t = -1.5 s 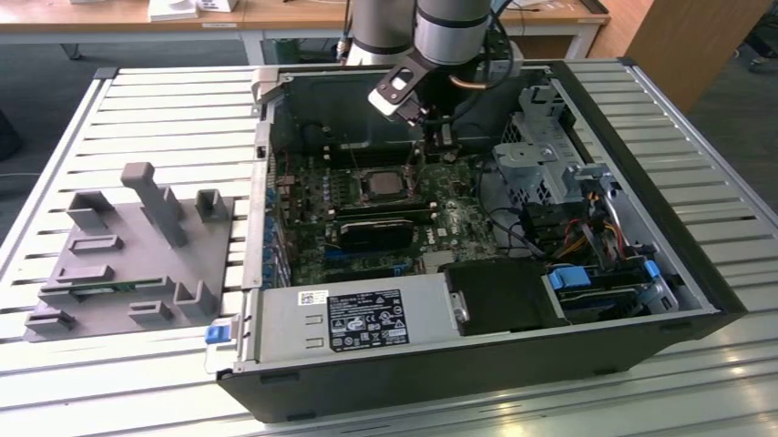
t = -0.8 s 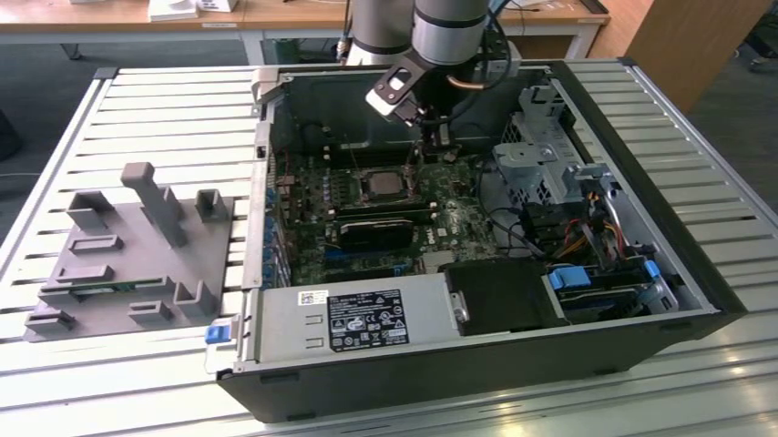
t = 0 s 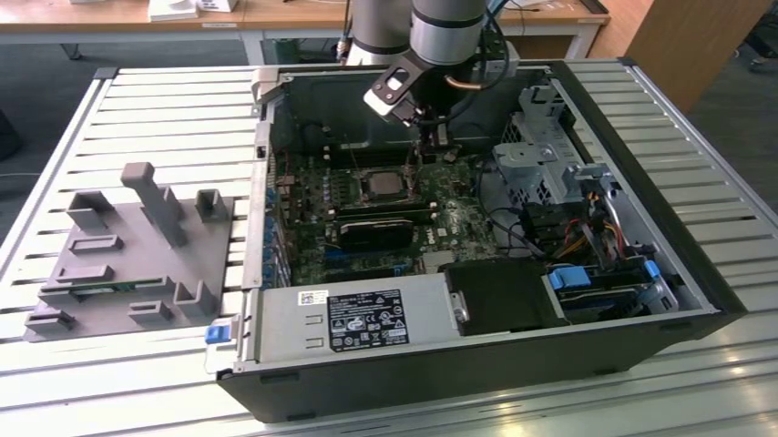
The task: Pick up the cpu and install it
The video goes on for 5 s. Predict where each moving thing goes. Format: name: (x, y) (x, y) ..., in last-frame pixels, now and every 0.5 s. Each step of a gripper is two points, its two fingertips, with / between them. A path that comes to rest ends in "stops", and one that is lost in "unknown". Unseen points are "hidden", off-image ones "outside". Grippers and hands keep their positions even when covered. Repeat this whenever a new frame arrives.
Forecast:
gripper: (427, 170)/(427, 169) (426, 170)/(426, 169) (425, 170)/(425, 170) (425, 170)/(425, 170) (424, 170)/(424, 170) (422, 171)/(422, 170) (420, 171)/(420, 171) (416, 171)/(416, 171) (411, 173)/(411, 172) (406, 174)/(406, 173) (404, 174)/(404, 174)

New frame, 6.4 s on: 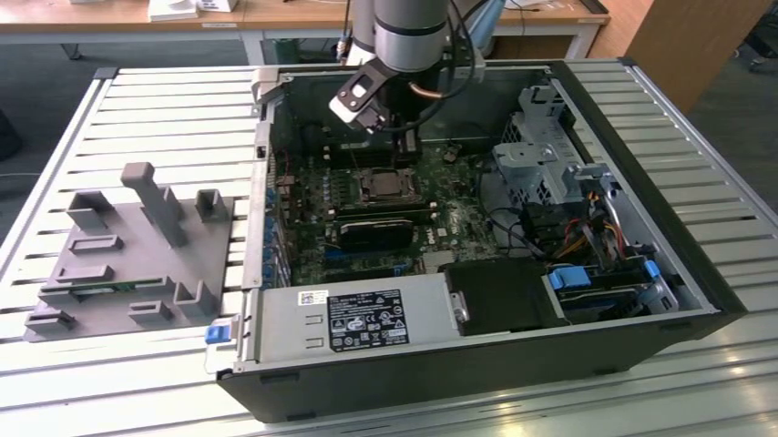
metal CPU socket lever: (402, 176) (402, 177) (401, 177) (400, 178) (399, 178) (397, 181) (394, 184) (392, 187) (390, 191) stops
gripper: (401, 175)/(400, 175) (399, 175)/(399, 175) (398, 176)/(398, 176) (394, 178)/(394, 177) (390, 179)/(390, 179) (385, 183)/(385, 183) (382, 186)/(382, 185) (377, 188)/(377, 187) (374, 190)/(374, 190) stops

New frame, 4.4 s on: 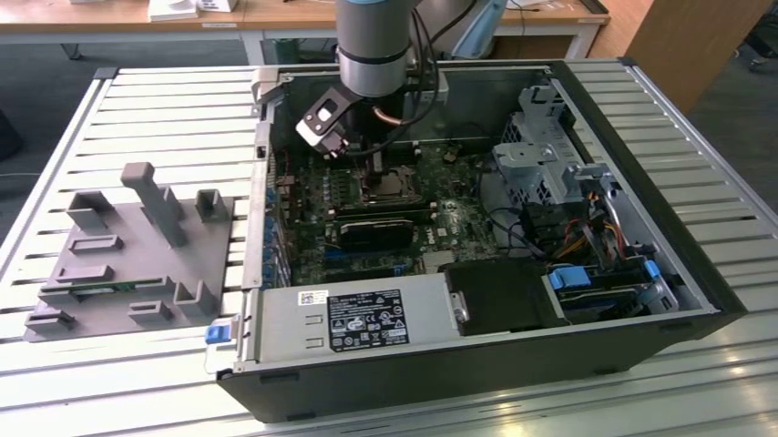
gripper: (373, 192)/(373, 191) (373, 194)/(373, 193) (374, 194)/(374, 194) (375, 194)/(375, 194) (376, 189)/(376, 189) (378, 186)/(378, 186) (381, 186)/(381, 185) (384, 185)/(384, 185) stops

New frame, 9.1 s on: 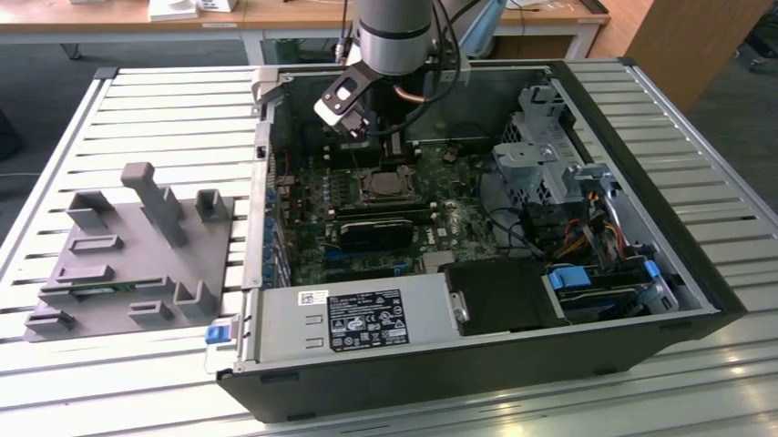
gripper: (388, 177)/(388, 177) (388, 177)/(388, 177) (389, 176)/(388, 176) (389, 174)/(389, 174) (389, 171)/(389, 171) (389, 167)/(389, 166) (389, 162)/(389, 161) stops

